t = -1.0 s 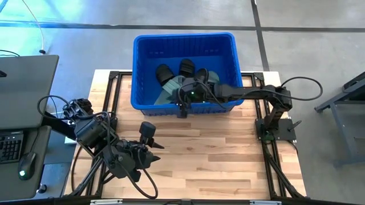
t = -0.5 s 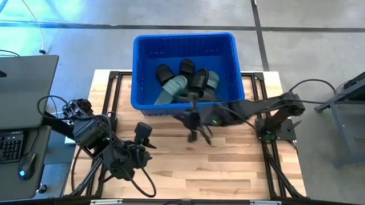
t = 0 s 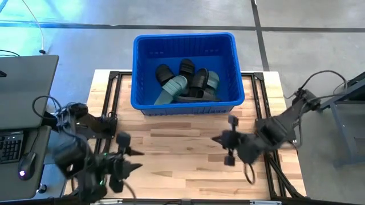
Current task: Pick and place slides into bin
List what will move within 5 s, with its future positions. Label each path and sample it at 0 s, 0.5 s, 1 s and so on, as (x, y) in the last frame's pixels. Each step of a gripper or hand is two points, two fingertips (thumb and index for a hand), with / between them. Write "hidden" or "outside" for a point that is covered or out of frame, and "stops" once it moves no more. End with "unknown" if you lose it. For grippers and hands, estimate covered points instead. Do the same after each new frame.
robot's left gripper: (145, 154)/(143, 163) (132, 149)/(132, 158) (148, 149)/(146, 157) (151, 139)/(149, 146) (146, 129)/(144, 136) (138, 123)/(136, 131) (137, 131)/(135, 139) stops
robot's right gripper: (211, 140)/(211, 140) (227, 148)/(227, 148) (233, 141)/(233, 141) (232, 132)/(232, 132) (237, 125)/(237, 125) (237, 124)/(237, 124) (236, 126)/(236, 126) (237, 127)/(237, 127) (234, 131)/(234, 131) stops

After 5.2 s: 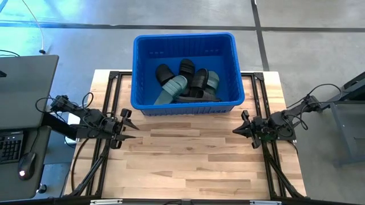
human hand: outside outside outside outside outside outside outside outside (16, 158)/(27, 157) (23, 158)/(32, 157) (25, 158)/(33, 158)

